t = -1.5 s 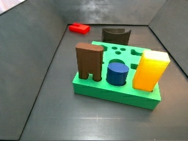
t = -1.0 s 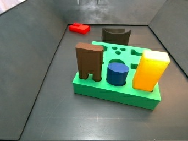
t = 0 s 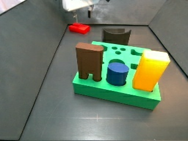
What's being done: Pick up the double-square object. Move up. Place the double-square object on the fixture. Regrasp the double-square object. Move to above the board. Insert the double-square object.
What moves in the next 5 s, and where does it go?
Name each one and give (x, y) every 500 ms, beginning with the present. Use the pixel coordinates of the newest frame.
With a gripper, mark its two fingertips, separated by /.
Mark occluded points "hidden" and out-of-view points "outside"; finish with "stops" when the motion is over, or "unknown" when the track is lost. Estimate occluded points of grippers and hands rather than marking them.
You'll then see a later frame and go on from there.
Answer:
red double-square block: (79, 28) (80, 28) (80, 28) (80, 28) (80, 28) (80, 24) (80, 17) (79, 10) (84, 7) (88, 3) (92, 0)
gripper: (90, 18)/(78, 22) (88, 25)/(78, 31) (85, 29)/(80, 32) (85, 29)/(81, 32) (84, 30)/(80, 32) (85, 25)/(80, 27) (85, 19)/(80, 22) (85, 11)/(80, 13) (84, 1)/(79, 2) outside outside

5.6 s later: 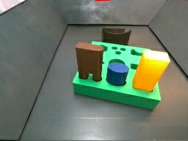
red double-square block: (103, 0) (112, 1) (117, 2) (118, 6) (117, 16) (117, 26) (116, 32) stops
gripper: outside (117, 3)/(108, 4) (124, 4)/(115, 4) (124, 4)/(115, 4) (123, 16)/(114, 17) (121, 31)/(114, 31) (121, 34)/(113, 33) (128, 30)/(110, 29) (131, 16)/(112, 16) (135, 3)/(113, 2) (135, 1)/outside

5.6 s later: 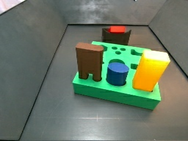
red double-square block: (116, 32) (116, 32) (116, 32) (116, 32) (116, 32) (116, 32) (116, 32) (115, 32) (115, 30) (117, 20) (119, 10)
gripper: (134, 1)/outside outside outside outside (129, 1)/outside (126, 16)/(107, 15) (124, 27)/(107, 27) (124, 29)/(107, 30) (120, 29)/(112, 29) (121, 19)/(113, 19) (124, 5)/(115, 5)

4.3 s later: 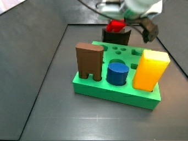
red double-square block: (117, 24) (118, 12) hidden hidden hidden hidden (102, 0) (103, 0) (107, 0) (119, 0) (132, 2)
gripper: (121, 24)/(113, 24) (123, 11)/(114, 11) outside outside outside outside outside outside outside outside outside

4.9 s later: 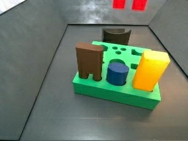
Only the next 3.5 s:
red double-square block: (131, 0) (138, 8) (146, 15) (148, 30) (150, 42) (150, 49) (149, 52) (149, 52)
gripper: outside outside (155, 3)/(138, 3) (155, 22)/(140, 22) (156, 37)/(142, 37) (155, 44)/(142, 44) (155, 46)/(142, 46) (158, 45)/(144, 44)

